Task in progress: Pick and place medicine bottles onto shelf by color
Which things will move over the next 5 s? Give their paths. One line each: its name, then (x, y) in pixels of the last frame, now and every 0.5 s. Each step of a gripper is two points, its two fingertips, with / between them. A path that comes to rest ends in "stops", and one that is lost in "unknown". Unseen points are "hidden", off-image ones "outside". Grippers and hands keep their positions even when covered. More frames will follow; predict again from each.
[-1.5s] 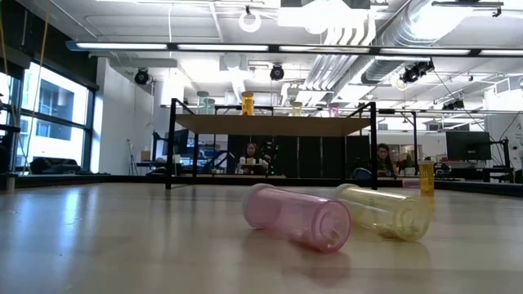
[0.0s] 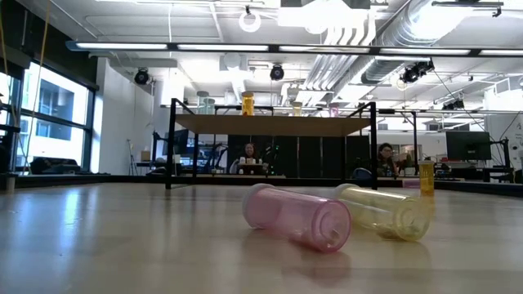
pale yellow medicine bottle: hidden hidden hidden (238, 25) (256, 29) (261, 27) (260, 29) (260, 28) (261, 27) (269, 26) (281, 23)
robot's left gripper: outside outside (232, 7)/(234, 1) (238, 34)/(240, 30) (259, 40)/(260, 36) (261, 36)/(262, 32) (260, 39)/(261, 35) (262, 33)/(263, 29) (261, 34)/(263, 31) (260, 38)/(263, 30) (252, 35)/(257, 26)
robot's right gripper: outside outside (265, 23)/(271, 34) outside/(287, 1) outside outside/(263, 8) (260, 6)/(261, 18) (261, 9)/(262, 19) (260, 13)/(261, 20) (260, 14)/(261, 21) (281, 10)/(282, 16)

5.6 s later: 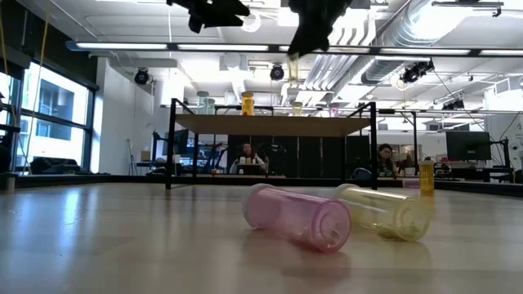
pale yellow medicine bottle: (293, 68) (293, 91) (298, 101) stops
robot's left gripper: (243, 23)/(249, 14) (241, 29)/(247, 21) (241, 29)/(247, 21) (241, 29)/(247, 21) (241, 29)/(247, 21) (241, 29)/(247, 21) (241, 29)/(247, 21) (241, 29)/(247, 21) (240, 29)/(245, 24) (232, 31)/(238, 27) (223, 40)/(231, 37)
robot's right gripper: (289, 56)/(291, 60) (291, 79)/(294, 83) (296, 91)/(299, 94) (294, 93)/(298, 96) (294, 98)/(297, 100) (295, 98)/(300, 101) (294, 97)/(300, 101) (298, 87)/(305, 92) (311, 60)/(320, 66) (341, 57)/(352, 60) (372, 84)/(385, 86)

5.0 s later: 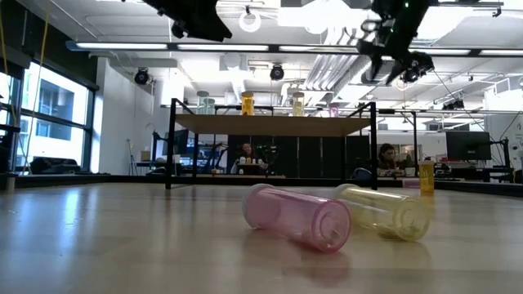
robot's right gripper: (372, 84)/(385, 86) (385, 117)/(398, 118) (388, 138)/(401, 139) (389, 149)/(402, 149) (379, 143)/(393, 144) (386, 140)/(398, 140) (392, 149)/(393, 149) (400, 155)/(400, 155) (412, 158)/(412, 158) (413, 168)/(413, 168) (416, 173)/(416, 173)

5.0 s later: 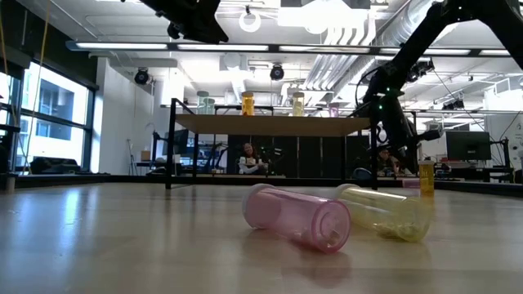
robot's left gripper: (219, 43)/(227, 41) (218, 47)/(226, 45) (218, 45)/(226, 44) (218, 47)/(225, 46) (217, 47)/(225, 46) (215, 52)/(222, 52) (216, 51)/(223, 50) (217, 48)/(224, 48) (217, 48)/(224, 48) (216, 50)/(223, 49) (213, 52)/(220, 53)
robot's right gripper: (416, 173)/(416, 173) (418, 184)/(418, 184) (419, 184)/(419, 184) (416, 170)/(416, 170) (400, 153)/(400, 153) (405, 172)/(405, 172) (423, 162)/(423, 162) (420, 160)/(434, 163) (417, 170)/(433, 174) (416, 167)/(431, 172) (403, 168)/(418, 173)

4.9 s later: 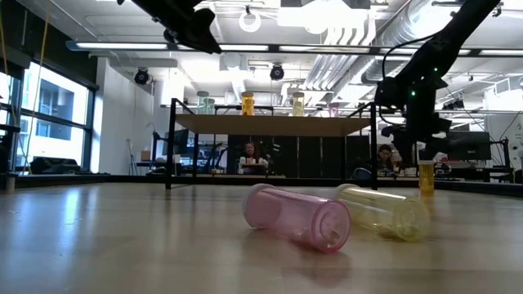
robot's right gripper: (409, 168)/(422, 174) (390, 154)/(403, 161) (368, 120)/(379, 127) (391, 113)/(406, 113) (391, 128)/(405, 127) (389, 125)/(400, 123) (405, 147)/(413, 143) (388, 142)/(397, 138) (386, 138)/(388, 138) (401, 144)/(401, 144) (399, 164)/(399, 164)

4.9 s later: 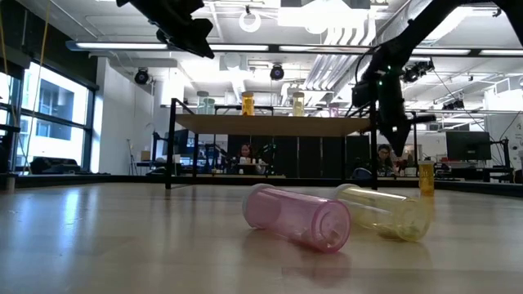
robot's left gripper: (205, 55)/(213, 57) (204, 57)/(212, 59) (203, 60)/(210, 62) (202, 60)/(210, 62) (199, 62)/(207, 65) (194, 66)/(202, 69) (191, 68)/(199, 71) stops
robot's right gripper: (400, 158)/(400, 158) (408, 177)/(408, 177) (408, 173)/(408, 173) (408, 174)/(408, 174) (417, 173)/(417, 173) (423, 173)/(423, 173) (426, 173)/(426, 173) (419, 181)/(419, 181) (421, 182)/(421, 182) (422, 181)/(422, 181) (424, 179)/(424, 179)

